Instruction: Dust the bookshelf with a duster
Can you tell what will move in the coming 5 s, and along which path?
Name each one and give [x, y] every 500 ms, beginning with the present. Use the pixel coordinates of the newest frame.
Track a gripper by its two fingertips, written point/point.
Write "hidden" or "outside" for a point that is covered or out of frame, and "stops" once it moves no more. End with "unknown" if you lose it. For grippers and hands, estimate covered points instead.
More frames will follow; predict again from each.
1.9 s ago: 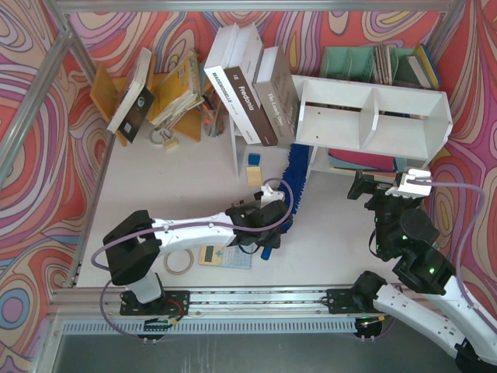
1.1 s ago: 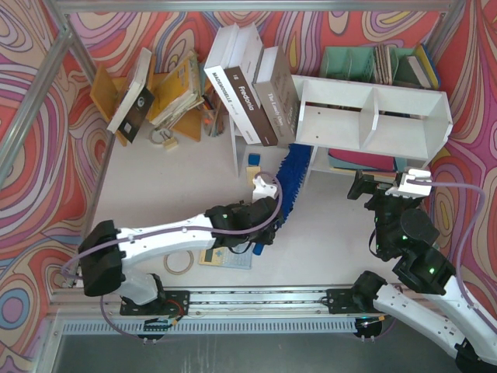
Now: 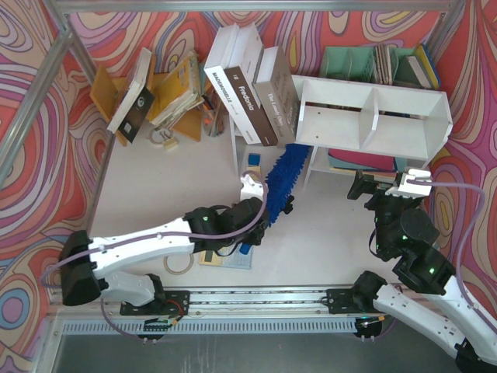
blue fluffy duster: [279, 189] [275, 191] [248, 181] [230, 180] [243, 181] [276, 186] [256, 186] [238, 182] [238, 185] [228, 178] [237, 183]
robot's left gripper: [257, 231]/[264, 233] [256, 240]/[263, 242] [230, 221]/[237, 223] [212, 221]/[220, 222] [231, 221]/[238, 222] [266, 226]/[274, 228] [240, 227]/[247, 229] [223, 228]/[230, 229] [223, 232]/[230, 232] [215, 218]/[222, 219] [223, 233]/[230, 234]

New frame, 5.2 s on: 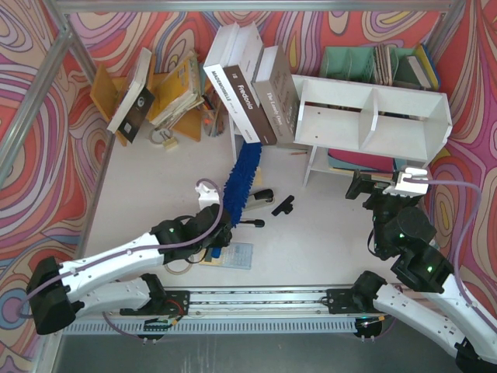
blue fluffy duster: [239, 186] [231, 204] [245, 218] [256, 192] [241, 148] [242, 143] [246, 142] [261, 156] [266, 160] [211, 108] [157, 107]
robot's left gripper: [224, 234]/[232, 235] [210, 252]/[217, 254] [207, 269]/[214, 274] [219, 256]/[225, 264] [184, 195]/[193, 200] [177, 187]/[187, 192] [218, 199]/[227, 204] [221, 205]/[228, 210] [233, 217]/[240, 222] [183, 174]/[192, 178] [149, 175]/[159, 176]

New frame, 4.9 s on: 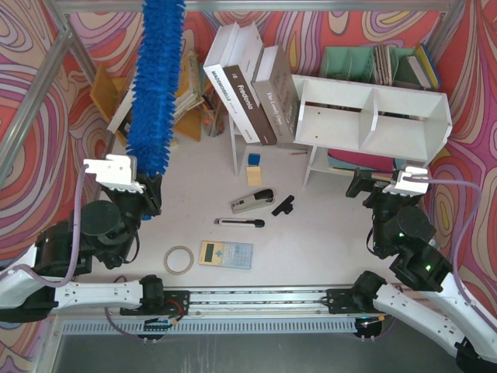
blue fluffy duster: [155, 103] [165, 132] [196, 160] [214, 180] [215, 177] [216, 178] [206, 165] [181, 132] [229, 109] [295, 106] [356, 142]
robot's left gripper: [152, 173]/[162, 174] [161, 191]/[171, 191] [186, 213]/[195, 215] [198, 229]/[206, 231] [202, 234]/[210, 235] [201, 214]/[209, 215] [204, 241]/[211, 242] [180, 197]/[189, 197] [163, 159]/[173, 160] [248, 152]/[257, 160] [292, 189]/[299, 197]
robot's right gripper: [359, 169]/[395, 174] [357, 169]/[393, 174] [358, 169]/[393, 174] [358, 169]/[393, 174] [359, 169]/[395, 174] [359, 169]/[395, 174] [359, 169]/[395, 174] [359, 169]/[395, 174] [357, 168]/[393, 174] [357, 149]/[388, 153] [358, 158]/[382, 151]

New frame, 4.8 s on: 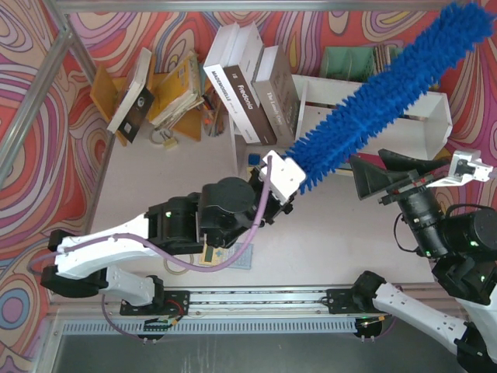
blue fluffy duster: [355, 125] [357, 174] [343, 182] [338, 175] [346, 177] [354, 198] [338, 218] [327, 227] [319, 222] [314, 219] [312, 218]
robot's left gripper: [287, 178]/[295, 187] [296, 214]/[301, 222] [283, 219]/[289, 227] [280, 209]/[286, 217] [294, 222]/[300, 230] [285, 226]/[294, 238] [235, 195]/[263, 215] [223, 195]/[253, 213] [220, 198]/[250, 214] [212, 193]/[243, 204] [197, 185]/[229, 189]
robot's right gripper: [353, 156]/[379, 149] [349, 152]/[370, 155] [354, 155]/[367, 169] [351, 158]/[365, 174] [346, 160]/[354, 168] [345, 182]/[346, 185] [334, 209]/[335, 213] [324, 219]/[324, 223] [316, 213]/[316, 217] [312, 200]/[312, 220] [320, 190]/[324, 213]

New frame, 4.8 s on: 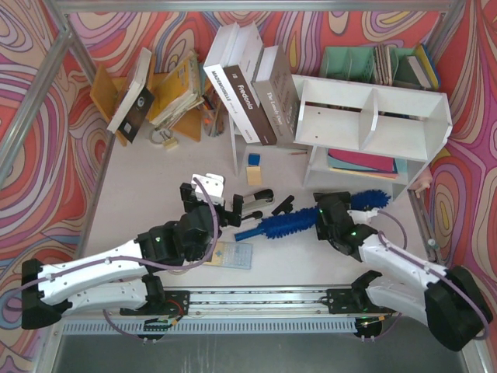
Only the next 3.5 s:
robot's left gripper: [207, 190]/[238, 198] [162, 179]/[194, 173] [135, 195]/[161, 187] [137, 194]/[162, 188] stops
robot's right gripper: [315, 195]/[316, 219] [323, 185]/[338, 203] [310, 178]/[337, 181] [328, 177]/[355, 180] [330, 181]/[356, 184] [327, 179]/[353, 180] [322, 182]/[347, 182] [322, 179]/[347, 179]

